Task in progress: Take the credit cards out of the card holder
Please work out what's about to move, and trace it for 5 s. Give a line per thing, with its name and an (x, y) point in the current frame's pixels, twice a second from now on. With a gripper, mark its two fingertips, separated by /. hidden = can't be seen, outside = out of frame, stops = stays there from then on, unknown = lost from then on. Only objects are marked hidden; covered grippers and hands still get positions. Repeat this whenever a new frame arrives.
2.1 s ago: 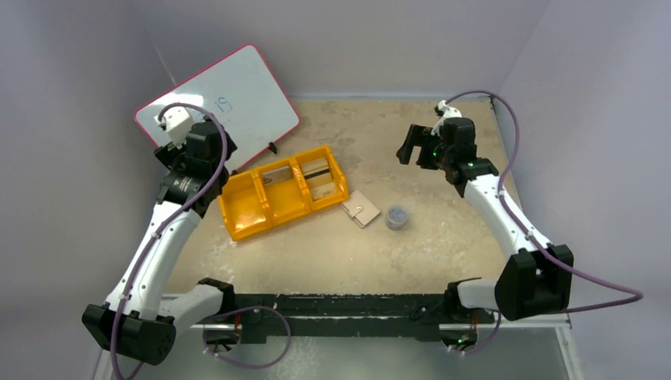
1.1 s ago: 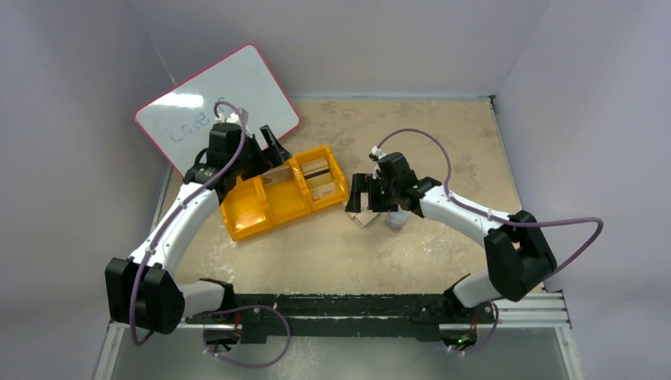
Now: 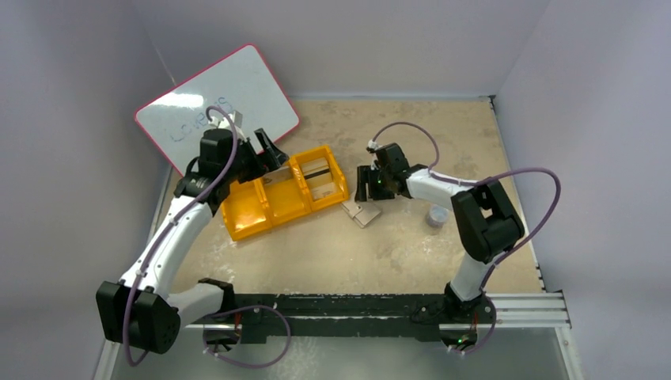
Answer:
beige card holder: (361, 209) (356, 227) (353, 238) (354, 238) (354, 239) (354, 239) (355, 241) (352, 240) (353, 239) (349, 241) (346, 242)
left gripper: (260, 130)/(245, 140) (287, 157)/(272, 164) (319, 186)/(307, 190) (351, 215)/(342, 214) (370, 234)/(364, 230) (372, 236)/(367, 232) (356, 238)/(351, 235) (351, 235)/(347, 231) (349, 233)/(346, 230) (340, 240)/(337, 236) (333, 249)/(330, 244)
right gripper: (360, 200)/(375, 199) (360, 225)/(376, 225) (363, 233)/(378, 236) (368, 234)/(379, 238) (370, 237)/(379, 242) (370, 236)/(379, 241) (365, 231)/(375, 236) (356, 227)/(372, 232) (355, 224)/(372, 229) (364, 222)/(380, 228) (359, 231)/(377, 236)

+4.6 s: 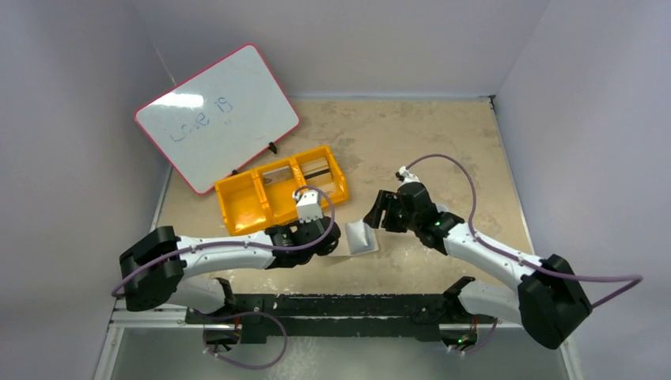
left gripper: (338, 242)/(334, 238) (331, 252)/(328, 247) (332, 252)/(329, 247) (337, 251)/(334, 246) (346, 248)/(343, 243) (347, 249)/(344, 244) (348, 249)/(345, 244) (339, 250)/(336, 245) (330, 251)/(327, 245) (321, 251)/(317, 245) (317, 238)/(307, 226)
right gripper: (366, 222)/(383, 228) (357, 235)/(375, 239) (357, 235)/(376, 239) (359, 237)/(375, 240) (356, 227)/(375, 230) (350, 222)/(366, 224) (343, 222)/(358, 223) (338, 229)/(354, 229) (334, 235)/(349, 235) (332, 238)/(348, 238) (329, 238)/(345, 239)

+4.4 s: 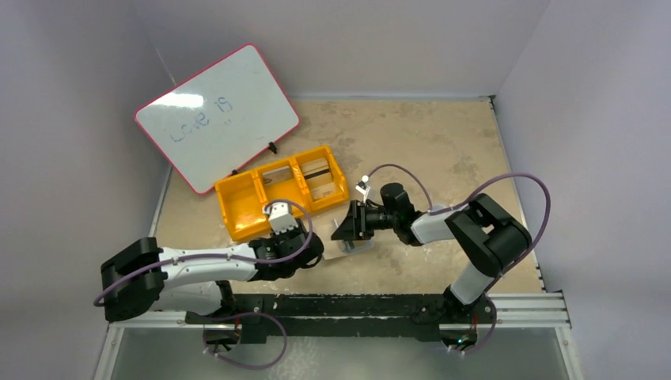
left gripper: (322, 253)/(319, 248) (318, 240)/(309, 229) (313, 226)/(299, 210) (322, 229)/(316, 221) (325, 229)/(321, 223) (325, 230)/(322, 225) (324, 232)/(321, 227) (325, 231)/(321, 225) (341, 227)/(336, 223) (342, 234)/(337, 230) (337, 246)/(332, 241)

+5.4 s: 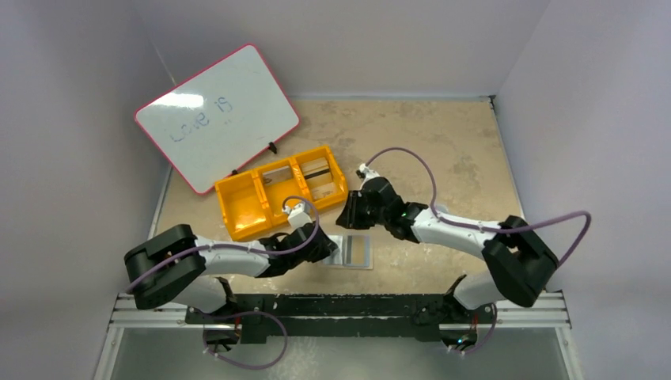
beige card holder: (345, 251) (345, 251) (344, 251) (340, 251) (339, 251) (339, 251) (333, 251) stops
right gripper: (338, 223)/(349, 228) (355, 240)/(367, 245) (355, 243)/(365, 247) (354, 242)/(362, 245) (351, 242)/(360, 246) (352, 242)/(361, 244) (347, 241)/(356, 244) stops

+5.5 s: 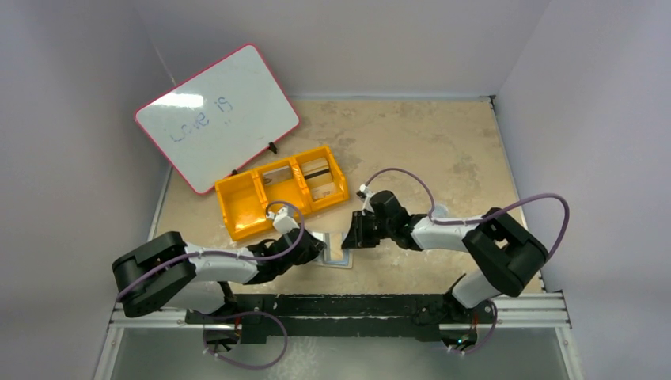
right gripper: (343, 247)/(352, 248) (343, 240)/(351, 242) (342, 240)/(349, 244) (342, 239)/(350, 244) (338, 241)/(347, 244) (336, 241)/(343, 242) stops

